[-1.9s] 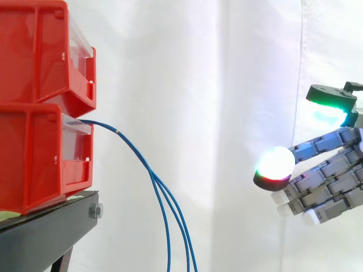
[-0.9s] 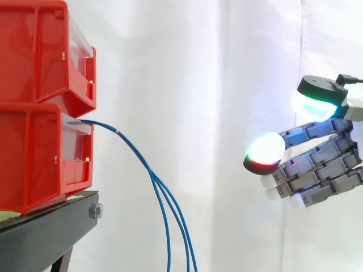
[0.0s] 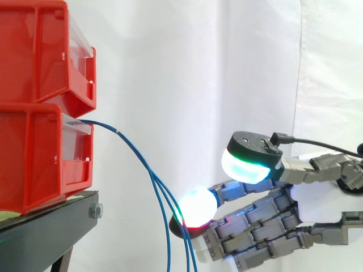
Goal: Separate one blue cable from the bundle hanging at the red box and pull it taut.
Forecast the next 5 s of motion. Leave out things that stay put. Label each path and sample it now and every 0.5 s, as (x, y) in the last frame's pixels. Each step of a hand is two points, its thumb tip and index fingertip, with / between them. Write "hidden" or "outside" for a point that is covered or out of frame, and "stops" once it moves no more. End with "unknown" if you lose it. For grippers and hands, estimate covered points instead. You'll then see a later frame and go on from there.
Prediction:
blue cable: (158, 179) (158, 179) (158, 179) (158, 179) (158, 179) (159, 179) (159, 179) (181, 169) (201, 154) (205, 141) (211, 136)
blue cable with yellow tag: (157, 181) (157, 181) (157, 181) (157, 181) (157, 181) (158, 181) (158, 181) (179, 169) (198, 153) (203, 142) (212, 139)
blue cable: (152, 177) (152, 177) (152, 177) (152, 177) (152, 177) (154, 176) (154, 176) (170, 167) (185, 154) (201, 144) (156, 166)
five-fingered robot hand: (240, 168)/(195, 208) (213, 164)/(162, 203) (187, 170)/(133, 211) (186, 155)/(128, 200) (184, 141)/(127, 186) (183, 145)/(130, 189) (186, 158)/(138, 202) (192, 128)/(150, 171) (192, 124)/(159, 153) (210, 125)/(179, 144) (211, 118)/(186, 140)

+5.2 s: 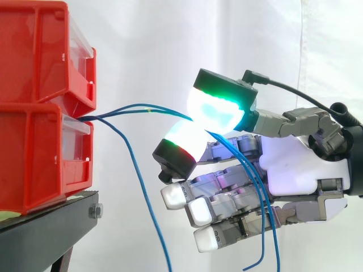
blue cable: (213, 134) (218, 131) (217, 133) (218, 133) (215, 131) (213, 132) (207, 133) (206, 132) (205, 131) (206, 132) (209, 134)
blue cable with yellow tag: (215, 138) (215, 132) (218, 137) (217, 138) (213, 135) (211, 135) (205, 138) (196, 145) (187, 153) (183, 158) (183, 162)
five-fingered robot hand: (211, 115)/(188, 138) (204, 103)/(191, 136) (204, 111)/(193, 139) (207, 109)/(190, 140) (207, 105)/(189, 139) (207, 100)/(189, 140) (210, 118)/(187, 142) (214, 125)/(187, 142) (219, 132)/(187, 142) (215, 127)/(187, 141) (204, 113)/(187, 141)

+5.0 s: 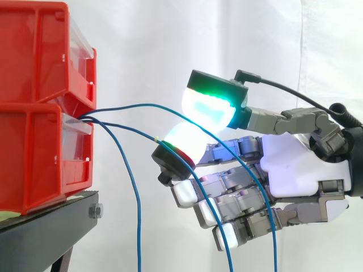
blue cable: (209, 134) (217, 136) (218, 139) (216, 138) (216, 136) (222, 139) (222, 140) (219, 140) (216, 140) stops
blue cable with yellow tag: (183, 162) (188, 161) (213, 146) (164, 169) (161, 173) (218, 155) (243, 146) (195, 159) (147, 172) (126, 177) (124, 178)
blue cable: (132, 177) (130, 176) (142, 172) (137, 176) (137, 176) (145, 172) (152, 169) (150, 171) (149, 174) stops
five-fingered robot hand: (204, 113)/(187, 141) (204, 113)/(189, 140) (203, 116)/(190, 142) (203, 116)/(189, 142) (203, 114)/(188, 141) (204, 114)/(190, 141) (204, 117)/(191, 143) (204, 118)/(191, 145) stops

